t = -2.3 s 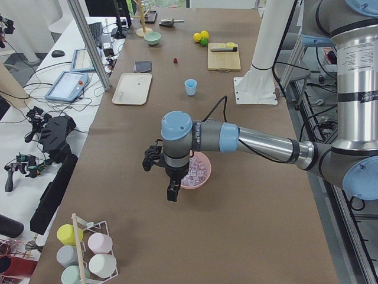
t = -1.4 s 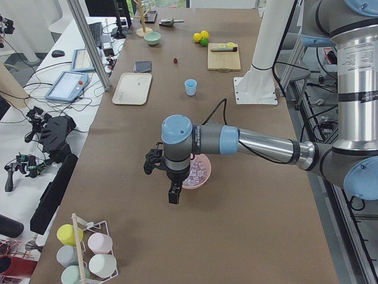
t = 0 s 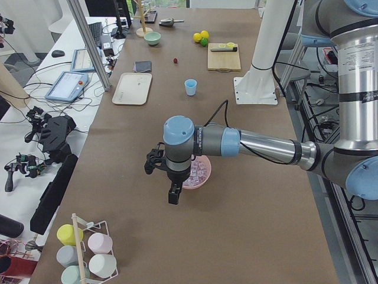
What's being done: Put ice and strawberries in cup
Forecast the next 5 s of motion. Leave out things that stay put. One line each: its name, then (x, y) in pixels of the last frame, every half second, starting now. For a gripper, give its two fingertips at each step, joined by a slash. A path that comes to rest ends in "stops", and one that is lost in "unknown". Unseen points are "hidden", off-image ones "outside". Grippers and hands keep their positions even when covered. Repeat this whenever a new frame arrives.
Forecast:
robot's left gripper: (175, 202)/(181, 182) (176, 203)/(182, 183) (175, 202)/(182, 181) (175, 200)/(182, 180) (173, 198)/(179, 178) (173, 197)/(178, 177) (174, 188)/(177, 167) (177, 176)/(178, 158) (184, 172)/(185, 156) (187, 172)/(188, 157) (189, 171)/(190, 158)

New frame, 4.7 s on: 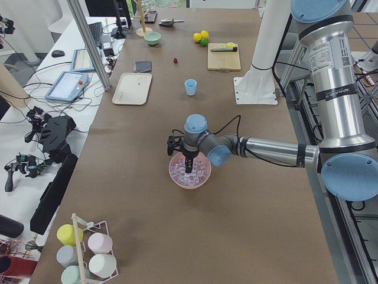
clear ice cube: (194, 171) (194, 171) (194, 171) (194, 169) (195, 166) (196, 163) (190, 146) (178, 116) (180, 97) (185, 88) (190, 82)
robot's left gripper: (187, 171)/(188, 157) (190, 171)/(191, 159) (192, 171)/(193, 161) (193, 170)/(193, 163) (195, 164)/(196, 160) (197, 161)/(197, 157) (189, 144)/(189, 140) (175, 110)/(176, 106) (181, 91)/(181, 88) (188, 83)/(188, 80) (190, 83)/(189, 80)

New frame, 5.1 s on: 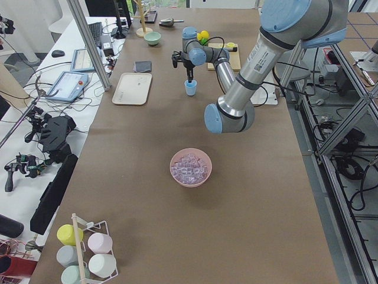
robot's left gripper: (190, 83)/(190, 80) (191, 83)/(190, 76) (181, 93)/(181, 86) (177, 114)/(180, 106) (178, 141)/(183, 132) (180, 151)/(189, 144) (179, 158)/(190, 152) (180, 168)/(192, 162) (188, 170)/(200, 165) (192, 174)/(204, 169) (194, 176)/(205, 171)
robot's right gripper: (205, 3)/outside (205, 3)/outside (205, 3)/outside (205, 2)/outside (205, 2)/outside (205, 2)/outside (206, 2)/outside (207, 3)/outside (210, 3)/(207, 0) stops

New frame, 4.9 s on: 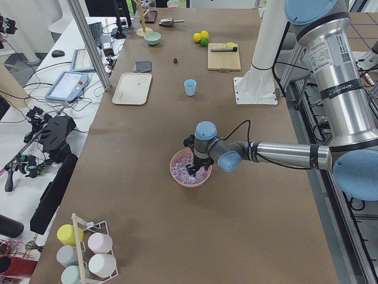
clear ice cube: (200, 175) (200, 175) (200, 175) (199, 171) (192, 160) (188, 141) (192, 119) (196, 99) (200, 85) (192, 78) (190, 81)
robot's left gripper: (194, 176)/(205, 170) (194, 177)/(204, 172) (196, 177)/(203, 173) (197, 174)/(201, 172) (192, 162)/(196, 160) (181, 144)/(185, 141) (185, 119)/(188, 117) (194, 96)/(196, 93) (197, 83)/(199, 81) (191, 80)/(193, 77) (187, 79)/(189, 77)

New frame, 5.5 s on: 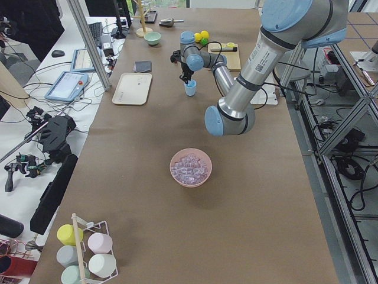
robot's left gripper: (187, 84)/(189, 82) (188, 84)/(191, 81) (186, 84)/(193, 77) (174, 99)/(183, 94) (167, 117)/(180, 113) (172, 139)/(187, 137) (173, 163)/(187, 160) (177, 172)/(191, 170) (179, 178)/(192, 175) stops

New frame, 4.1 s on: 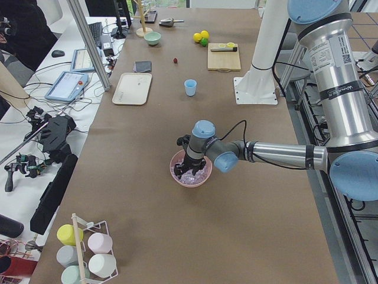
clear ice cube: (191, 178) (191, 178) (191, 178) (191, 178) (191, 178) (189, 170) (186, 157) (187, 137) (193, 107) (198, 84) (197, 83)
robot's left gripper: (179, 178)/(192, 175) (180, 178)/(193, 175) (182, 179)/(194, 176) (185, 178)/(196, 175) (187, 179)/(193, 177) (187, 180)/(191, 179) (187, 169)/(192, 167) (175, 133)/(179, 131) (183, 97)/(186, 95) (198, 84)/(200, 82) (198, 82)/(199, 79)

